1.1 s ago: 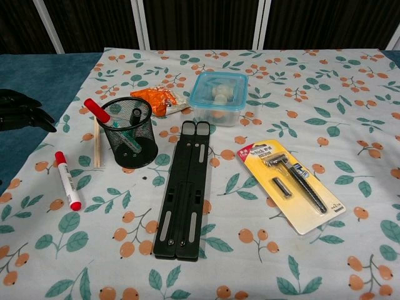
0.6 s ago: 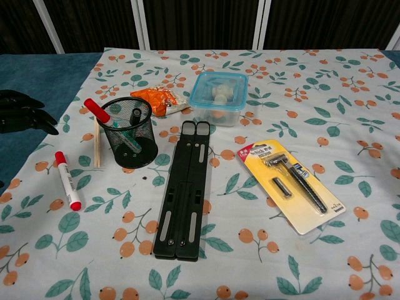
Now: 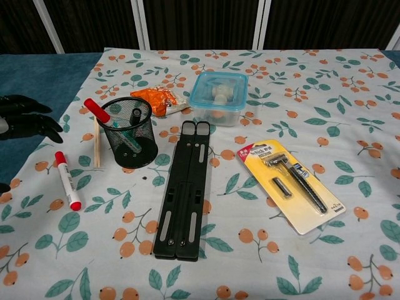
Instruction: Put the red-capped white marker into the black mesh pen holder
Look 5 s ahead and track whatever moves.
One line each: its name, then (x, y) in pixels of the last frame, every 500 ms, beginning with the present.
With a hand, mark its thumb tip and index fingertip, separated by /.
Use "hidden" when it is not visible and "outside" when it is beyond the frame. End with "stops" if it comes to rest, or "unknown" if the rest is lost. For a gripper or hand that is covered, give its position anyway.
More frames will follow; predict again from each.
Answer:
red-capped white marker: (68, 181) (68, 181) (68, 181) (67, 180) (66, 180) (57, 163) (70, 112) (104, 53) (138, 47) (149, 74) (141, 91)
left robot hand: (9, 188)/(62, 141) (41, 195)/(80, 164) (60, 199)/(90, 177) (61, 195)/(82, 180) (66, 191)/(74, 184) (64, 173)/(69, 163) (78, 120)/(78, 109) (112, 52)/(110, 41) (149, 39)/(144, 30) (158, 71)/(153, 64) (147, 85)/(145, 77)

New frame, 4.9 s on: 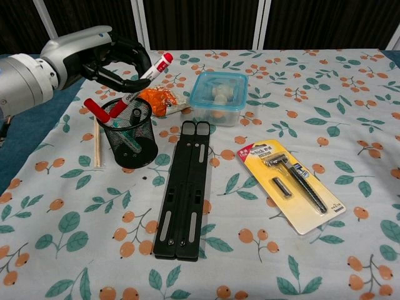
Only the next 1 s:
red-capped white marker: (141, 86) (138, 111) (143, 122)
left robot hand: (150, 82)/(145, 75) (133, 96)/(143, 86) (105, 79)/(120, 28)

